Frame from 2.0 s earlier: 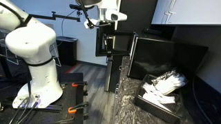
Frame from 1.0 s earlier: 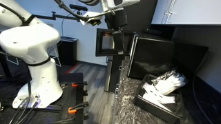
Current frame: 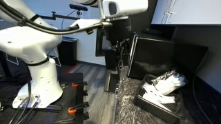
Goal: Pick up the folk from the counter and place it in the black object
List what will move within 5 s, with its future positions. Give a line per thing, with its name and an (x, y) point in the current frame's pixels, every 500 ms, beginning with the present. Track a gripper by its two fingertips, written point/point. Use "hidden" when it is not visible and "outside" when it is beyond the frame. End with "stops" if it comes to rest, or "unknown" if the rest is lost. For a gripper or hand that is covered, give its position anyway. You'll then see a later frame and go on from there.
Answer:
gripper: (119, 79)/(126, 66) (126, 100)/(136, 83) (127, 119)/(138, 100) outside/(138, 117) outside outside outside outside outside outside outside

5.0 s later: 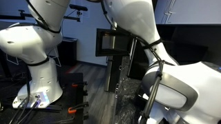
white plastic fork: hidden hidden hidden hidden hidden hidden (182, 106) (185, 105) (178, 99) (174, 91) (167, 88)
gripper: outside outside outside outside outside/(163, 123) (164, 116)/(164, 114) (165, 104)/(165, 103) (168, 104)/(167, 102) (163, 99)/(163, 97) (165, 90)/(165, 89) (158, 85)/(158, 84)

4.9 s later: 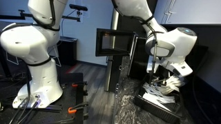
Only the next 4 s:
white plastic fork: (168, 88) (165, 90) (162, 92) (160, 94) (165, 94) (168, 94) (168, 95) (166, 96) (164, 97)
gripper: (159, 86)/(159, 85) (155, 84)/(155, 83) (149, 88)/(149, 86) (151, 93)/(152, 91) (154, 92)/(154, 91) (157, 91)/(157, 90) (157, 92)/(157, 91) (153, 92)/(154, 88) (151, 95)/(151, 86)

